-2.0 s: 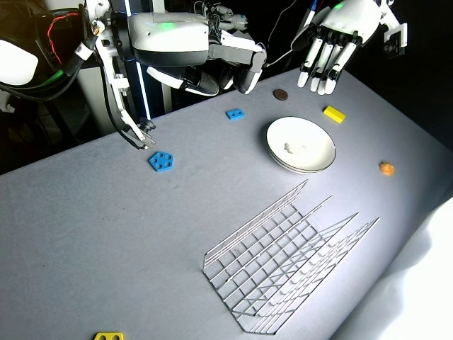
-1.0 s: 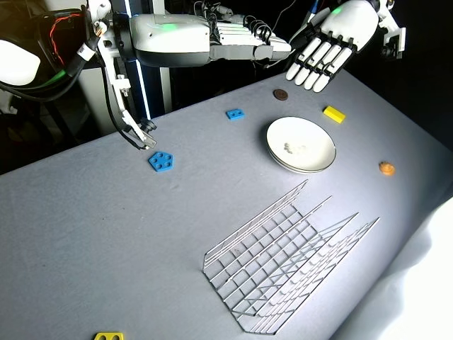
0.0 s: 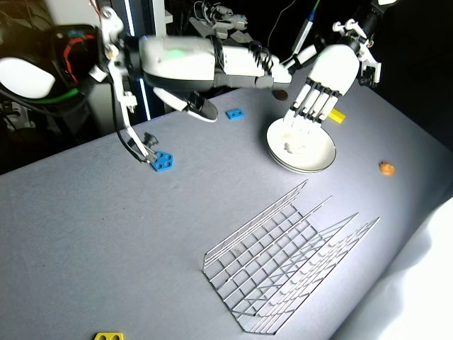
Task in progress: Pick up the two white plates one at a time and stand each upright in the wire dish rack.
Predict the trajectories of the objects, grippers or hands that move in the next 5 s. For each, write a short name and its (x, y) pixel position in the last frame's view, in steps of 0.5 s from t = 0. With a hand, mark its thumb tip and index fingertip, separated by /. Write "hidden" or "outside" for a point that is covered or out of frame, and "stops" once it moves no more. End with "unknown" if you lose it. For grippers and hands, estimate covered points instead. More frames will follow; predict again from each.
white plate: (302, 144) (302, 144) (302, 144) (302, 144) (299, 146) (296, 149) stops
left robot hand: (215, 118)/(289, 79) (217, 123)/(293, 98) (215, 132)/(290, 108) (214, 134)/(286, 111) (216, 141)/(286, 118) (217, 148)/(286, 124) (223, 155)/(289, 131) (247, 163)/(303, 141) (263, 166)/(311, 148) (267, 166)/(301, 150) (268, 164)/(289, 147)
right robot hand: (283, 69)/(287, 123) (287, 76)/(292, 126) (295, 84)/(300, 127) (295, 86)/(298, 128) (288, 90)/(291, 132) (280, 94)/(284, 136) (274, 97)/(279, 139) (272, 98)/(282, 137) stops

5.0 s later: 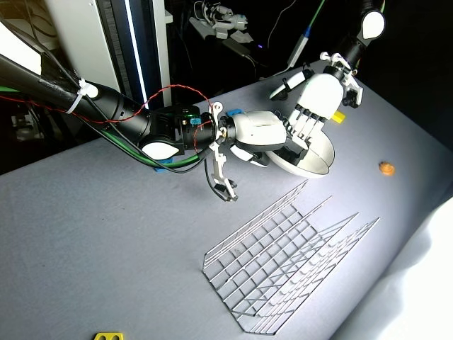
white plate: (297, 152) (297, 153) (295, 149) (296, 139) (295, 129) (300, 106) (311, 103) (311, 125) (311, 147) (299, 178) (293, 203)
left robot hand: (268, 164)/(289, 147) (268, 164)/(288, 147) (269, 157)/(290, 143) (277, 132)/(299, 127) (280, 118)/(302, 115) (287, 88)/(312, 92) (299, 82)/(322, 86) (296, 100)/(323, 108) (294, 117)/(324, 130) (285, 141)/(319, 157) (282, 160)/(317, 178)
right robot hand: (271, 98)/(284, 137) (282, 96)/(295, 142) (298, 82)/(314, 129) (311, 78)/(329, 125) (309, 77)/(327, 125) (314, 79)/(330, 126) (314, 79)/(329, 126) (313, 83)/(328, 129) (311, 86)/(326, 132) (304, 91)/(320, 134) (300, 95)/(316, 137)

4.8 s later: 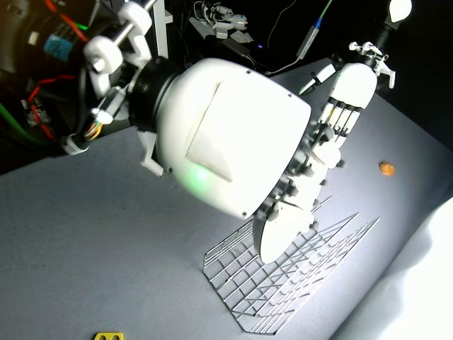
white plate: (292, 197) (294, 211) (294, 220) (304, 231) (308, 240) (301, 250) (289, 260) (286, 265) (286, 268) stops
left robot hand: (280, 156)/(316, 174) (286, 166)/(319, 184) (287, 177)/(320, 198) (298, 190)/(330, 210) (304, 200)/(332, 222) (301, 213)/(325, 236) (292, 223)/(313, 247) (290, 230)/(310, 254) (291, 236)/(310, 260) (294, 237)/(315, 271) (305, 222)/(341, 302)

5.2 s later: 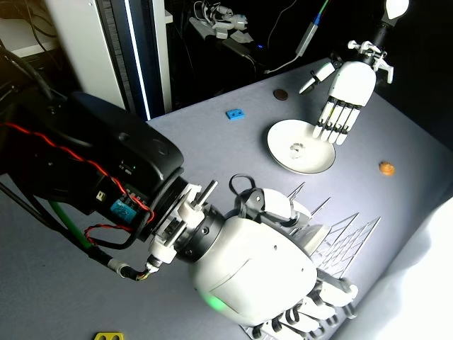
white plate: (302, 147) (306, 145) (310, 143) (313, 142) (313, 142) (314, 142) (314, 142) (313, 143) (312, 144) (306, 143) (299, 142)
left robot hand: (309, 216)/(351, 314) (296, 186)/(362, 243) (283, 156)/(373, 172) (275, 141)/(372, 130) (276, 147)/(352, 134) (277, 153)/(332, 137) (283, 160)/(332, 146) (288, 159)/(324, 147) (290, 155)/(315, 145) (284, 153)/(307, 145) (278, 152)/(300, 144)
right robot hand: (299, 92)/(315, 137) (298, 92)/(313, 137) (296, 92)/(310, 137) (295, 92)/(309, 137) (294, 93)/(309, 136) (294, 94)/(309, 136) (293, 94)/(309, 136) (293, 94)/(310, 136) (294, 95)/(310, 136) (304, 93)/(322, 136) (315, 91)/(336, 136)

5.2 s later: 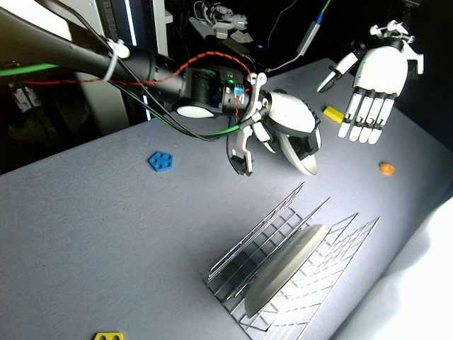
white plate: (296, 142) (296, 132) (305, 125) (314, 136) (312, 158) (306, 182) (301, 194) (297, 204) (293, 213) stops
left robot hand: (275, 151)/(297, 144) (283, 124)/(313, 124) (293, 107)/(320, 114) (302, 114)/(328, 124) (300, 134)/(329, 144) (295, 155)/(329, 166) (291, 167)/(325, 178) (288, 177)/(321, 188) (285, 187)/(317, 198) (285, 190)/(316, 202) (285, 190)/(316, 202)

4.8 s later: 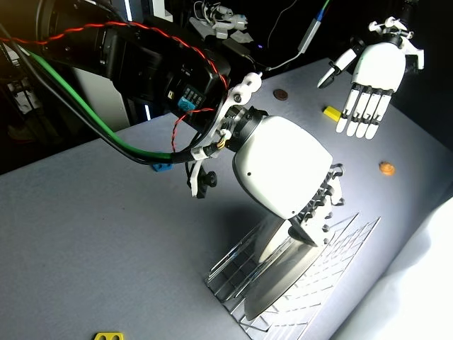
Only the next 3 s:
white plate: (286, 273) (280, 280) (268, 291) (264, 293) stops
left robot hand: (286, 190)/(317, 203) (283, 191)/(314, 202) (279, 185)/(340, 211) (282, 178)/(355, 203) (278, 172)/(356, 191) (256, 175)/(334, 195) (234, 177)/(312, 199)
right robot hand: (319, 87)/(339, 131) (316, 86)/(336, 131) (316, 86)/(336, 131) (316, 86)/(336, 131) (314, 85)/(332, 129) (307, 83)/(321, 124) (300, 80)/(310, 119)

